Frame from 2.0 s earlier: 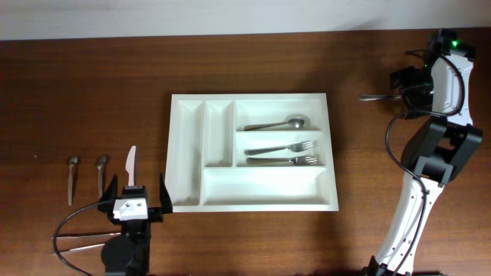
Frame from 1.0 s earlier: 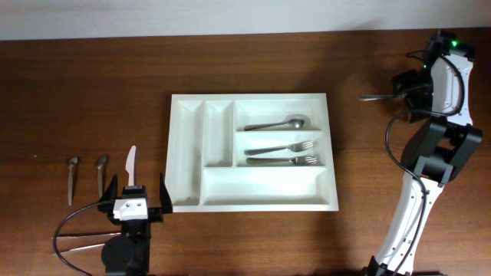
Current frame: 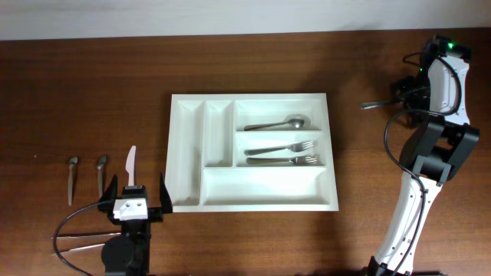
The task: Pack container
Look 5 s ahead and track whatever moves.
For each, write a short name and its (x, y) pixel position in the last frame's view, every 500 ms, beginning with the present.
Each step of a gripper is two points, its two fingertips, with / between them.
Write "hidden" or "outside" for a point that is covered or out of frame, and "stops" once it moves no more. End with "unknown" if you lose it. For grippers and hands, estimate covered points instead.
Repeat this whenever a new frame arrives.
large metal spoon: (394, 101) (394, 104) (394, 104) (394, 102) (380, 90) (357, 70) (291, 83) (285, 87) (285, 99) (278, 117) (275, 120)
robot's right gripper: (394, 102)/(411, 128) (391, 97)/(405, 123) (390, 102)/(395, 112) (388, 104)/(388, 104) (390, 89)/(391, 89) (347, 71)/(348, 71) (284, 83)/(284, 84) (282, 87)/(282, 87) (283, 99)/(283, 100) (283, 105)/(285, 111) (278, 88)/(288, 111)

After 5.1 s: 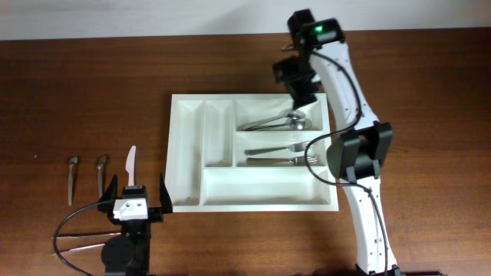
robot's left gripper: (117, 176)/(160, 174) (117, 176)/(160, 174) (117, 176)/(160, 174) (117, 176)/(160, 174) (117, 176)/(160, 174) (117, 176)/(160, 174) (117, 176)/(160, 174) (106, 168)/(152, 165) (102, 176)/(149, 172) (102, 147)/(148, 141) (83, 178)/(122, 152)
robot's right gripper: (280, 79)/(295, 106) (351, 41)/(373, 70) (373, 37)/(406, 58) (405, 116)/(452, 125) (437, 163)/(481, 175) (447, 162)/outside stops

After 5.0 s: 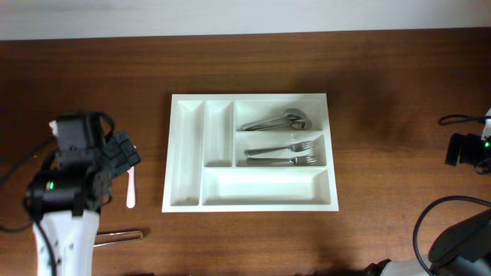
robot's left gripper: (83, 178)/(122, 152) (65, 250)/(74, 204) (77, 258)/(81, 215) (96, 253)/(106, 213) (100, 260)/(106, 220) (100, 259)/(106, 221) (100, 257)/(105, 220) (103, 256)/(108, 219) (105, 260)/(110, 222) stops

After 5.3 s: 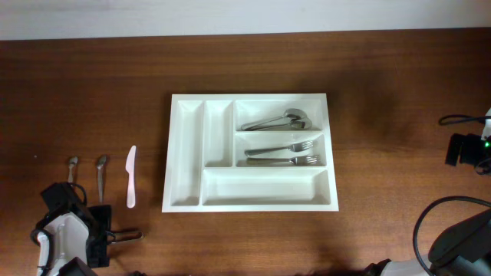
metal tongs: (98, 240) (98, 240) (98, 240) (98, 240) (98, 239) (98, 236) (98, 232) (79, 205) (116, 143) (190, 142) (245, 154)
robot's left gripper: (102, 261)/(105, 224) (103, 262)/(102, 225) (107, 260)/(105, 223) (107, 260)/(105, 223) (106, 256)/(106, 229) (104, 245)/(103, 231) (104, 240)/(104, 233) (80, 208)/(81, 203) (119, 145)/(122, 141) (221, 141)/(226, 143) (245, 155)/(248, 157)

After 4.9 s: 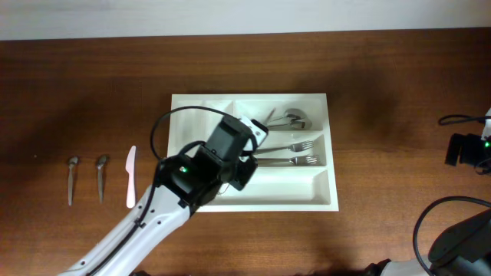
metal tongs: (245, 152) (245, 163) (243, 173) (249, 180) (258, 183) (261, 187) (265, 189) stops
robot's left gripper: (243, 153)/(246, 156) (239, 163)/(242, 165) (237, 170)/(240, 176) (249, 171)/(250, 179) (252, 182)/(252, 189) (258, 181)/(258, 193) (260, 181)/(260, 194) (268, 156)/(272, 192) (262, 86)/(292, 116) (126, 107)/(169, 108) (85, 155)/(125, 145)

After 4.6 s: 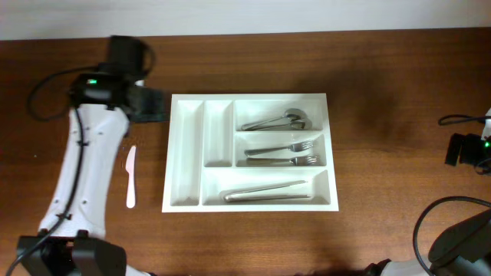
robot's left gripper: (108, 113)/(152, 111) (83, 162)/(122, 150) (78, 162)/(117, 154) (81, 175)/(117, 168) (89, 181)/(124, 174) (80, 186)/(115, 177) (78, 182)/(114, 174) (86, 183)/(120, 177) stops

